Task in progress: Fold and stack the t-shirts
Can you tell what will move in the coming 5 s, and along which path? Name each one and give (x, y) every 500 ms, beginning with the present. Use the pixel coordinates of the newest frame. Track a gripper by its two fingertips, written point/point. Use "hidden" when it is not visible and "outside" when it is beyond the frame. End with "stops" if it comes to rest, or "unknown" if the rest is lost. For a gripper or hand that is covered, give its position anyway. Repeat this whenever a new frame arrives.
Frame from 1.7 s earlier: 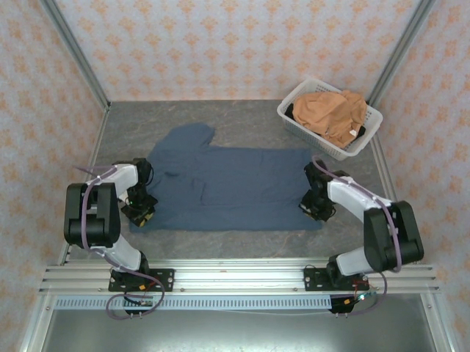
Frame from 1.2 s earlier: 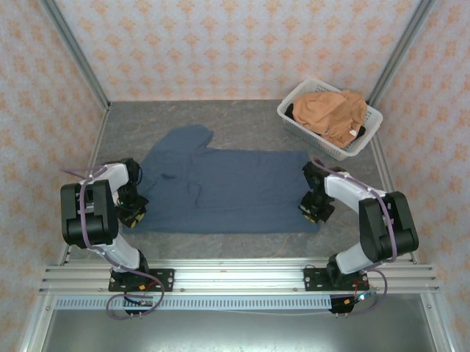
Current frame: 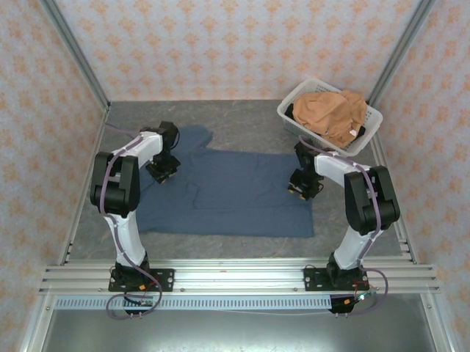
blue t-shirt: (218, 188) (212, 194) (207, 199) (206, 200) (206, 200) (206, 200) (209, 197) (210, 197) (210, 206) (211, 212) (211, 215)
robot's left gripper: (162, 180)/(167, 177) (145, 195)/(152, 191) (152, 137)/(164, 131) (165, 136)/(178, 131) (176, 139)/(177, 139) (176, 141)/(176, 141) (175, 132)/(175, 132) (164, 139)/(164, 139) (148, 177)/(148, 177) (147, 203)/(147, 203) (147, 219)/(147, 219)
robot's right gripper: (294, 192)/(300, 196) (284, 203)/(291, 207) (280, 168)/(292, 173) (282, 163)/(294, 169) (287, 163)/(299, 168) (291, 165)/(296, 167) (296, 160)/(296, 160) (299, 159)/(299, 159) (301, 169)/(301, 169) (304, 187)/(304, 187) (305, 201)/(305, 201)

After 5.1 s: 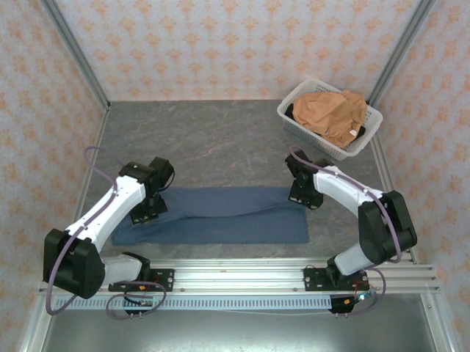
robot's left gripper: (147, 219)/(147, 219) (144, 218)/(144, 218) (146, 219)/(146, 219) (146, 219)/(146, 219) (156, 220)/(156, 220) (158, 221)/(158, 221) (156, 220)/(156, 220) (136, 217)/(156, 210) (135, 223)/(151, 211) (147, 241)/(156, 234) (147, 245)/(160, 232)

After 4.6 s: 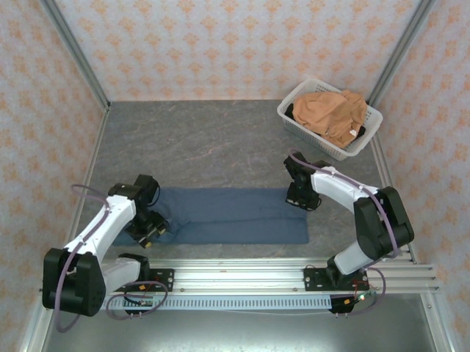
robot's left gripper: (149, 243)/(158, 235) (148, 244)/(160, 232) (151, 230)/(157, 224) (157, 236)/(165, 229) (151, 238)/(162, 231) (152, 237)/(157, 233) (152, 238)/(156, 235) (151, 234)/(151, 234) (133, 226)/(133, 226) (137, 233)/(137, 233) (139, 234)/(143, 231)
robot's right gripper: (299, 205)/(300, 205) (298, 204)/(300, 205) (298, 204)/(299, 205) (298, 205)/(299, 205) (298, 205)/(299, 205) (298, 205)/(299, 205) (297, 205)/(299, 205) (297, 205)/(298, 205) (297, 205)/(298, 205) (282, 198)/(284, 199) (262, 193)/(262, 193)

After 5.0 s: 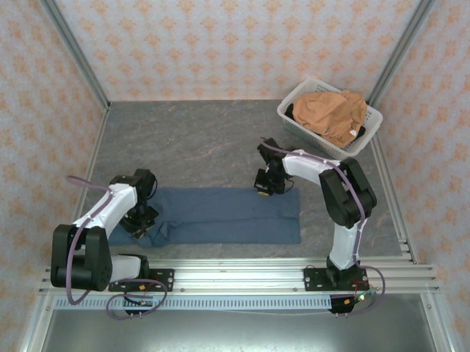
blue t-shirt: (205, 216) (228, 207) (228, 207) (228, 207) (228, 207) (229, 206) stops
robot's left gripper: (140, 234)/(144, 231) (159, 225)/(168, 218) (163, 225)/(172, 216) (168, 227)/(172, 224) (165, 228)/(165, 228) (155, 216)/(155, 216) (156, 220)/(156, 220) (156, 210)/(156, 210) (149, 192)/(149, 192) (146, 207)/(146, 207) (141, 201)/(150, 195)
robot's right gripper: (263, 193)/(263, 193) (285, 183)/(285, 183) (285, 183)/(285, 183) (285, 183)/(285, 183) (285, 183)/(285, 183) (285, 183)/(285, 183) (286, 183)/(286, 183) (286, 183)/(286, 183) (286, 183)/(286, 183) (286, 183)/(286, 183) (286, 180)/(292, 182)

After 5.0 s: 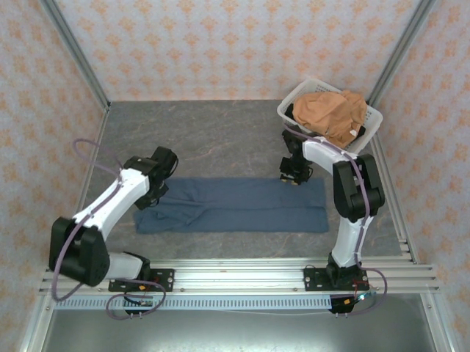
blue t-shirt: (232, 205) (232, 205) (235, 188) (236, 176) (236, 176) (239, 175) (238, 171) stops
robot's left gripper: (141, 201)/(150, 195) (171, 207)/(173, 205) (182, 158)/(185, 156) (205, 123)/(213, 116) (187, 121)/(190, 117) (204, 130)/(206, 126) (236, 121)/(239, 117) (219, 112)/(228, 100) (192, 201)/(206, 196) (192, 236)/(206, 231) (199, 237)/(207, 235)
robot's right gripper: (286, 180)/(292, 182) (298, 187)/(302, 188) (302, 201)/(305, 203) (266, 207)/(272, 211) (254, 173)/(258, 174) (249, 175)/(252, 177) (249, 179)/(252, 181) (257, 172)/(265, 177) (261, 200)/(273, 208) (252, 231)/(265, 239) (257, 235)/(263, 240)

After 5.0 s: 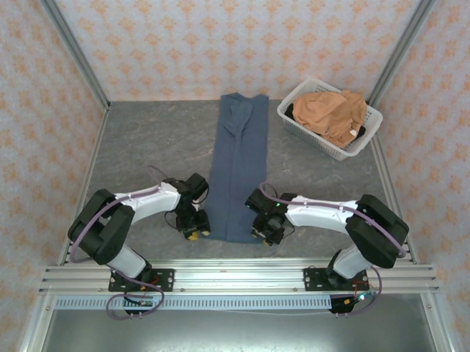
blue t-shirt: (237, 169) (238, 168) (236, 177) (236, 171) (238, 163) (238, 157) (239, 150) stops
robot's left gripper: (199, 237)/(207, 235) (211, 230)/(211, 230) (203, 246)/(203, 246) (204, 239)/(204, 239) (207, 194)/(207, 194) (216, 158)/(216, 158) (218, 154)/(218, 154) (207, 146)/(213, 142) (200, 189)/(210, 181) (207, 196)/(212, 192) (215, 189)/(215, 188)
robot's right gripper: (257, 236)/(263, 240) (256, 232)/(256, 232) (261, 238)/(261, 238) (263, 235)/(263, 235) (263, 187)/(263, 187) (264, 168)/(264, 168) (262, 161)/(262, 161) (260, 140)/(266, 146) (265, 174)/(276, 181) (259, 185)/(270, 195) (256, 187)/(265, 196)

